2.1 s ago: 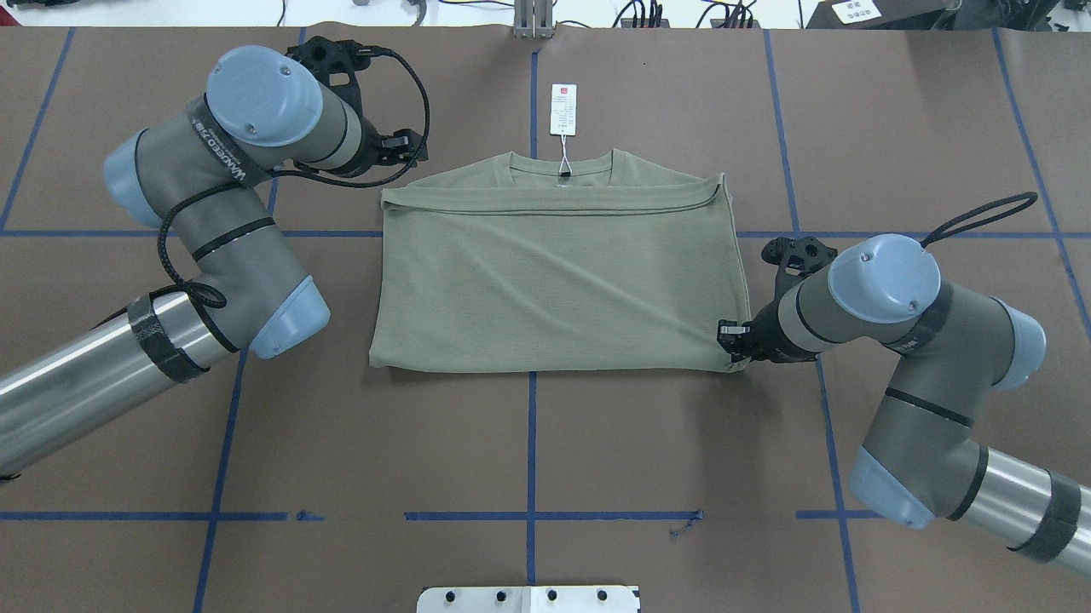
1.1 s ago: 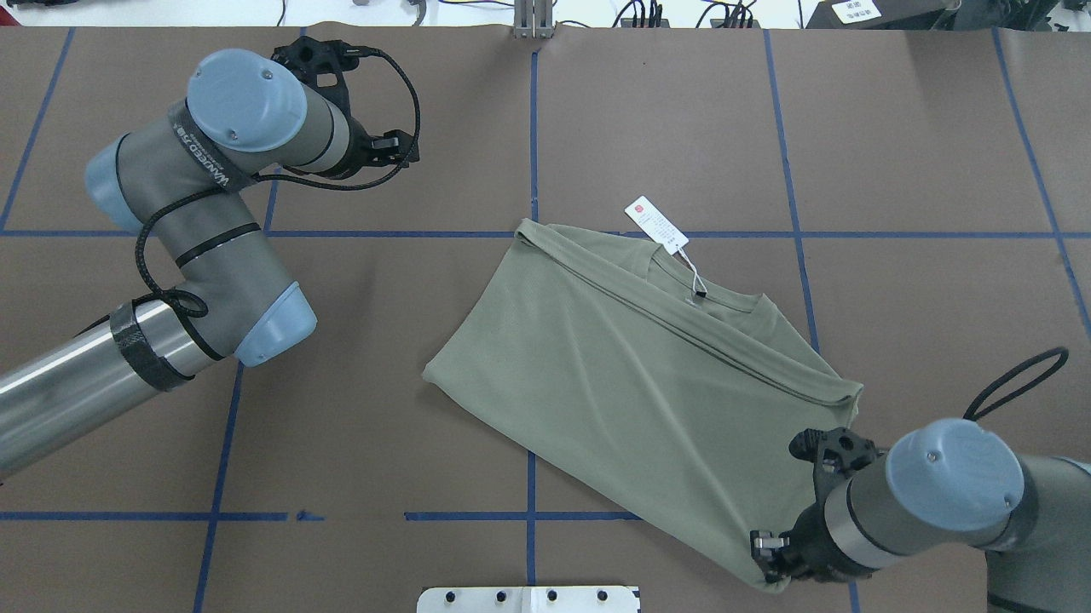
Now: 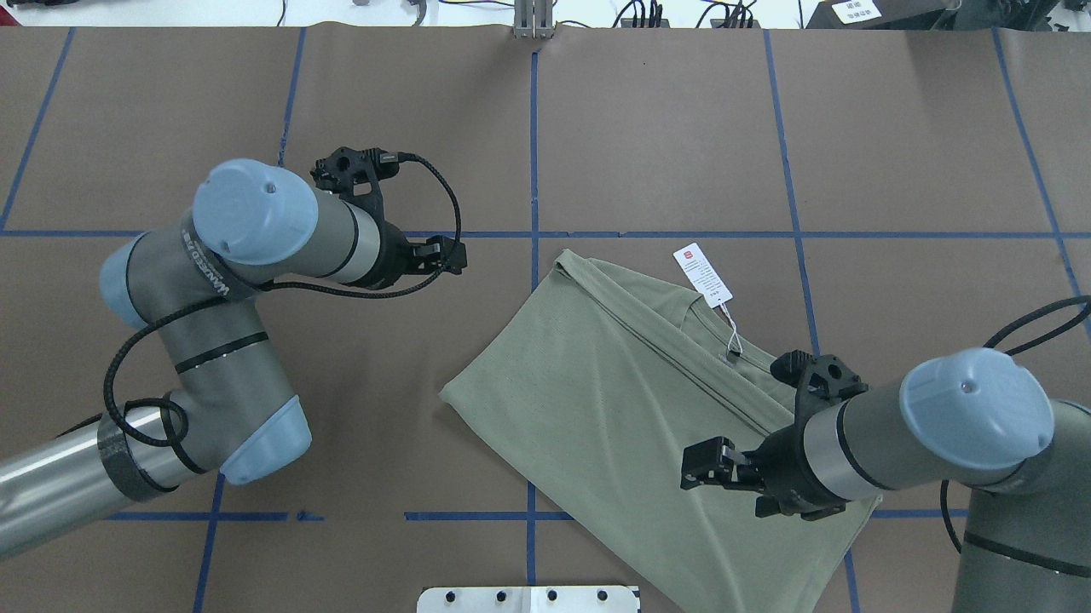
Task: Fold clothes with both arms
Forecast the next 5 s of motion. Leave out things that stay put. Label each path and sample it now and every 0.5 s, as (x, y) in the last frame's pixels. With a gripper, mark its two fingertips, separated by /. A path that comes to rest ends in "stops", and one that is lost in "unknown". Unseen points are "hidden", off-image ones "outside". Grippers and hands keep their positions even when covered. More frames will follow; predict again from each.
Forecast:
olive green T-shirt: (670, 436) (670, 436) (670, 436) (670, 436) (670, 436) (655, 424) (624, 395) (573, 337) (551, 308) (546, 282) (544, 272)
robot's left gripper: (393, 273)/(455, 264) (418, 353)/(475, 336) (433, 398)/(488, 382) (446, 401)/(488, 388) (453, 399)/(478, 391) (458, 389)/(462, 387) (425, 312)/(428, 311) (397, 215)/(401, 214) (437, 142)/(441, 141) (466, 105)/(470, 104) (461, 95)/(474, 93)
robot's right gripper: (685, 487)/(754, 512) (672, 405)/(738, 436) (669, 398)/(735, 430) (671, 396)/(736, 427) (672, 393)/(738, 425) (673, 388)/(739, 421) (676, 380)/(741, 413) stops

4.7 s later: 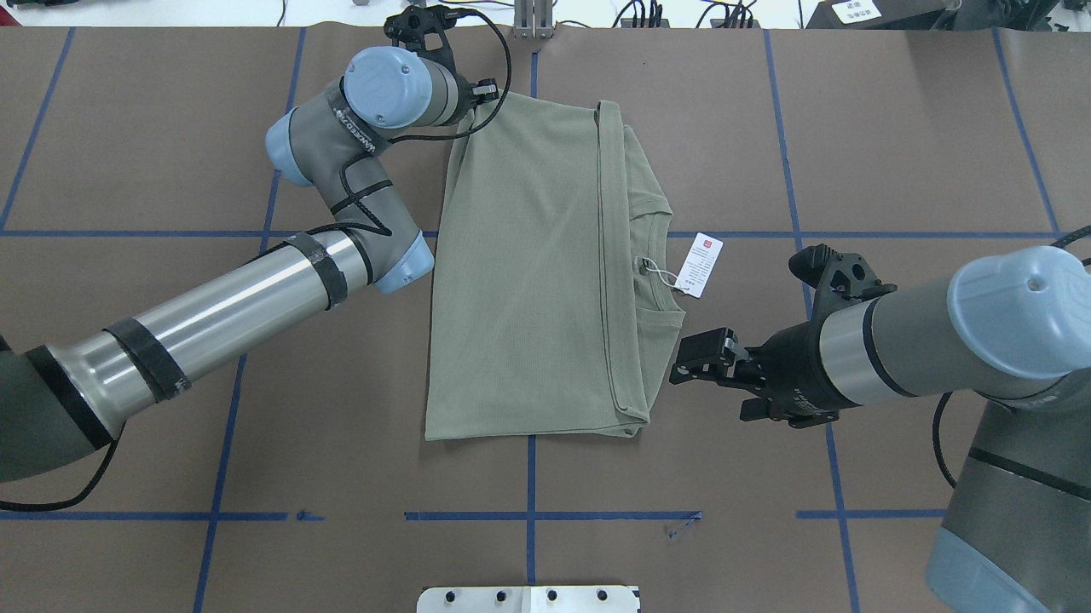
robot's left gripper: (469, 101)/(473, 100) (447, 89)/(479, 84) (403, 66)/(459, 62) (366, 111)/(424, 107) (353, 160)/(418, 159) (341, 178)/(406, 177) (340, 182)/(404, 180) stops
robot's right gripper: (673, 376)/(738, 410) (674, 374)/(739, 406) (674, 372)/(739, 397) (627, 364)/(697, 368) (602, 375)/(667, 358) (593, 394)/(649, 370) (601, 398)/(643, 369) (606, 405)/(640, 379) (611, 408)/(630, 394) (615, 406)/(626, 397) (624, 397)/(624, 396)

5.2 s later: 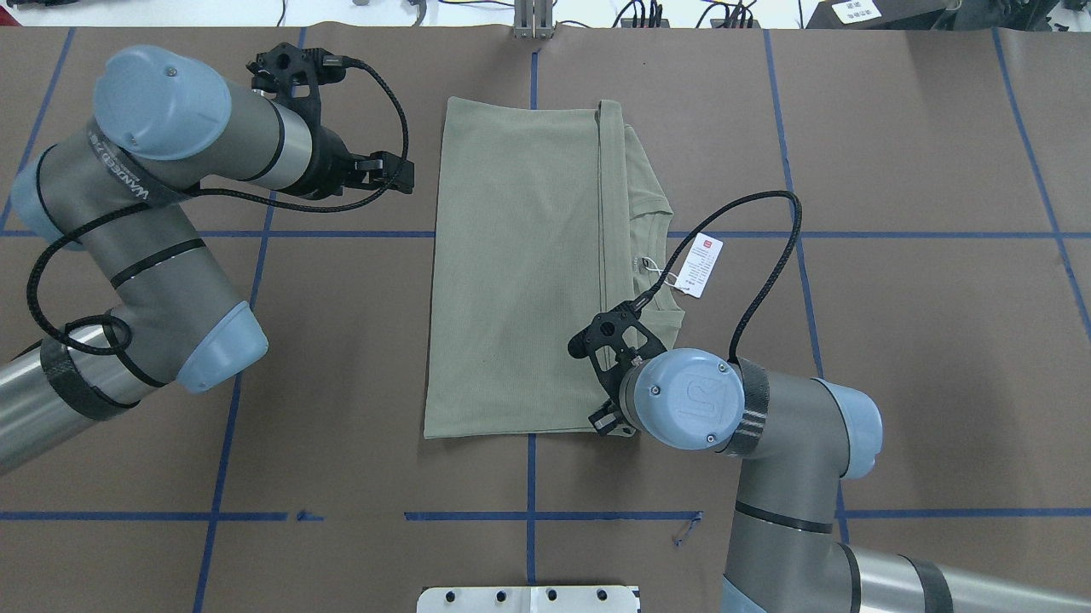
robot's right gripper: (629, 394)/(630, 394) (657, 397)/(658, 396) (681, 412)/(682, 412) (672, 395)/(700, 387) (660, 321)/(724, 309) (631, 251)/(692, 241) (613, 214)/(672, 201) (613, 225)/(669, 211) (611, 239)/(666, 225) (617, 237)/(673, 223) (627, 231)/(683, 217)

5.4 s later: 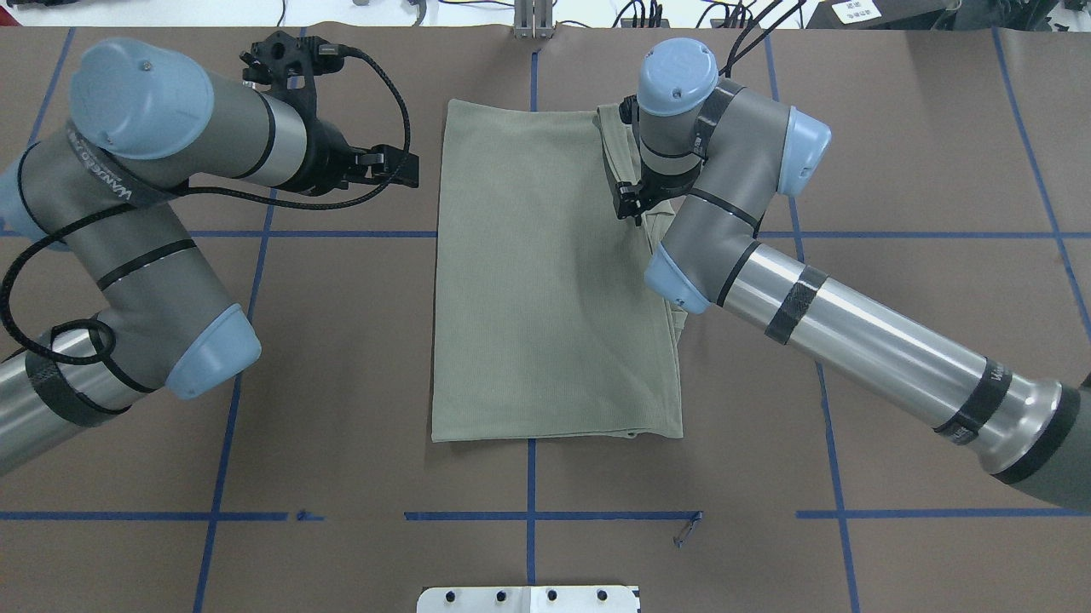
robot's left gripper: (350, 179)/(415, 178) (351, 179)/(416, 179) (348, 182)/(412, 181) (344, 181)/(408, 180) (342, 181)/(406, 180) (343, 183)/(407, 183) (342, 185)/(406, 184) (362, 217)/(425, 208) (418, 319)/(479, 295) (436, 420)/(495, 385) (428, 449)/(485, 413)
robot's right gripper: (639, 221)/(695, 206) (665, 216)/(720, 199) (652, 191)/(708, 174) (632, 167)/(686, 150) (622, 163)/(675, 145) (643, 154)/(696, 137) (662, 126)/(717, 111) (648, 135)/(709, 124) (705, 205)/(770, 202) (745, 260)/(812, 262) (742, 278)/(809, 280)

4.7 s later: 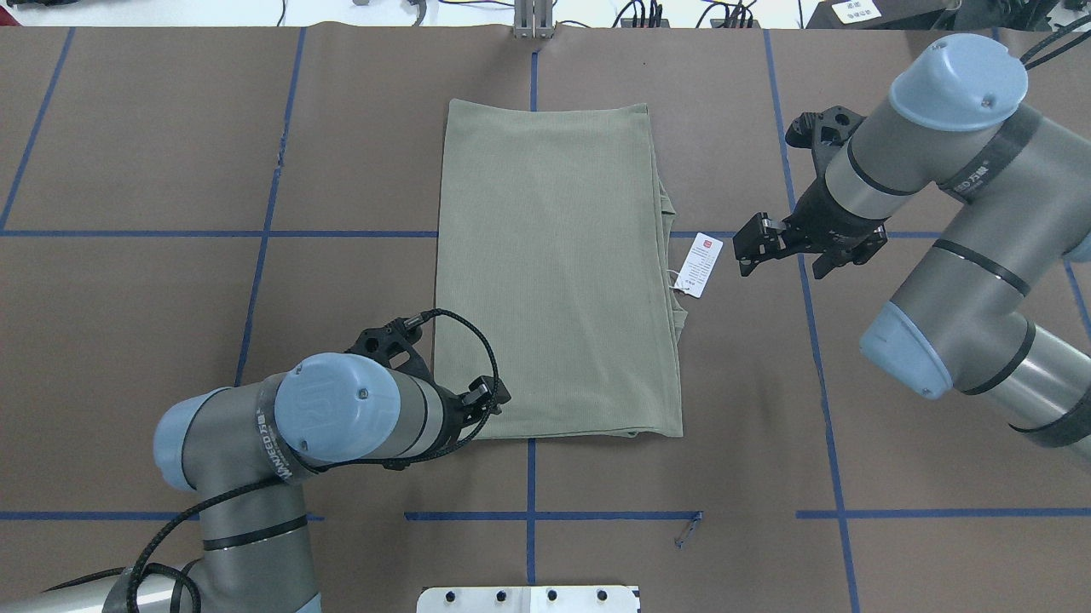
robot's left gripper: (436, 442)/(494, 406) (423, 442)/(480, 406) (420, 439)/(473, 404) (429, 431)/(466, 407) (432, 430)/(463, 410) (435, 432)/(464, 413) (441, 429)/(459, 417) (455, 424)/(458, 422) (466, 426)/(469, 424) stops
robot's right gripper: (744, 270)/(811, 272) (742, 280)/(809, 281) (741, 281)/(808, 283) (742, 281)/(808, 283) (741, 282)/(807, 283) (742, 282)/(809, 284) (742, 282)/(809, 284) (739, 282)/(806, 286) (698, 312)/(766, 332) (668, 355)/(729, 390) (649, 395)/(707, 430)

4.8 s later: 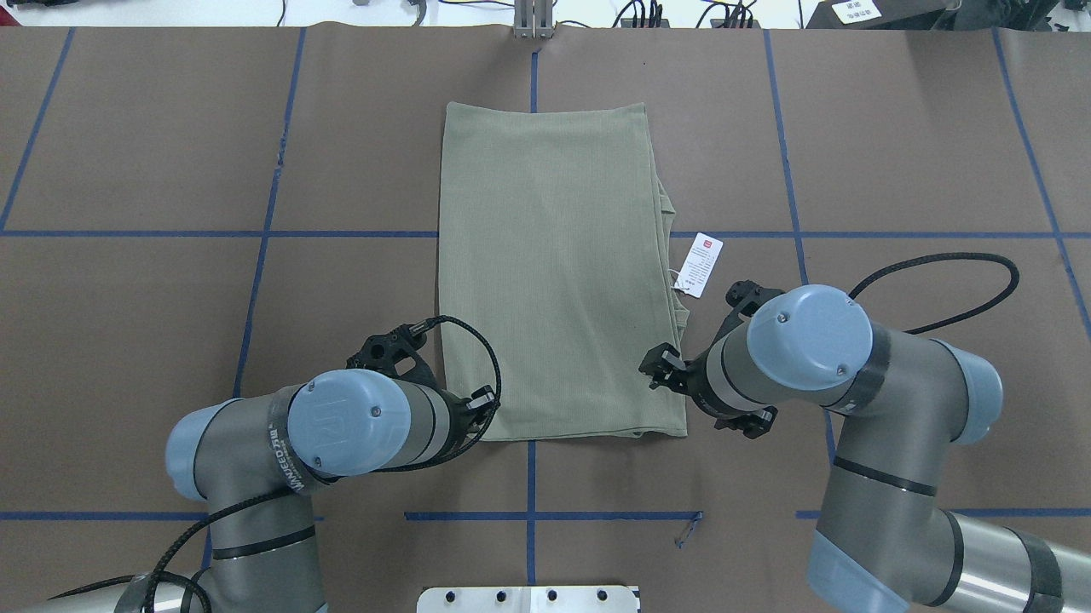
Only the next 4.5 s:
robot's right gripper: (655, 385)/(715, 420) (636, 400)/(693, 434) (628, 413)/(685, 447) (619, 417)/(676, 451) (612, 413)/(669, 447) (617, 410)/(673, 444) (621, 412)/(676, 444) (625, 416)/(671, 443) (635, 422)/(647, 429) (639, 419)/(642, 421)

